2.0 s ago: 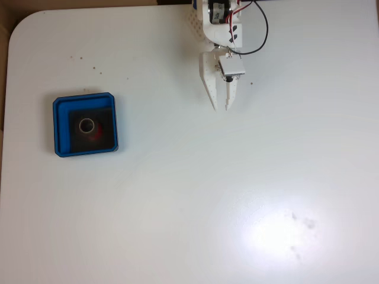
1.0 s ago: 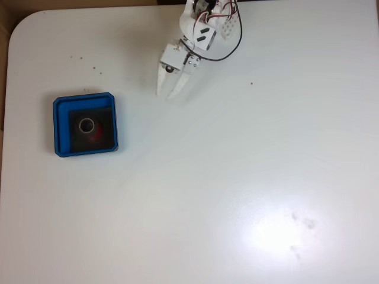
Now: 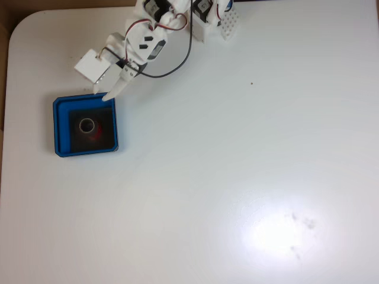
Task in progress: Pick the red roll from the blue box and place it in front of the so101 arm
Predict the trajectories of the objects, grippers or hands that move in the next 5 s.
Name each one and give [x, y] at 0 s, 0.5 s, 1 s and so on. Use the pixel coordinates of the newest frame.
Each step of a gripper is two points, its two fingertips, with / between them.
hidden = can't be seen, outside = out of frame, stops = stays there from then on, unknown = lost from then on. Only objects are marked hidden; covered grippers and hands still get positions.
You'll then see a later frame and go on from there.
red and black tape roll: [89, 128] [89, 128] [89, 128] [90, 128] [90, 127] [91, 126] [94, 123] [94, 122] [94, 122] [95, 119] [95, 119]
gripper: [92, 97]/[93, 98] [82, 131]/[83, 132] [80, 127]/[83, 136] [83, 127]/[86, 136] [84, 128]/[87, 137] [87, 126]/[89, 136] [87, 123]/[90, 132] [84, 122]/[86, 132] [93, 118]/[91, 128] [100, 119]/[98, 129] [100, 120]/[98, 129]

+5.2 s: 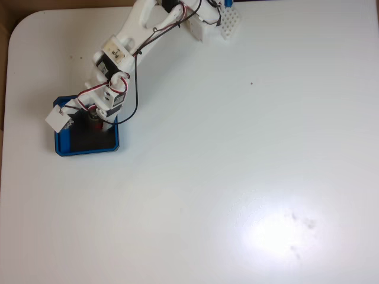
red and black tape roll: [95, 118] [95, 118] [92, 117] [80, 112] [144, 120] [194, 118] [208, 116] stops
gripper: [100, 120]/[98, 129] [101, 120]/[100, 126] [101, 121]/[101, 122] [80, 117]/[80, 118] [147, 138]/[148, 139] [203, 127]/[203, 128] [218, 123]/[218, 123] [219, 126]/[219, 126] [218, 123]/[218, 123] [218, 123]/[221, 125] [218, 125]/[223, 129]

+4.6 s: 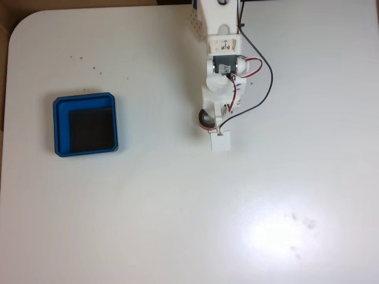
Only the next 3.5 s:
gripper: [218, 123]/[221, 126] [219, 127]/[224, 130] [220, 107]/[226, 109] [218, 102]/[226, 102] [217, 105]/[224, 105] [218, 109]/[224, 109] [218, 108]/[223, 109] [218, 108]/[218, 108]

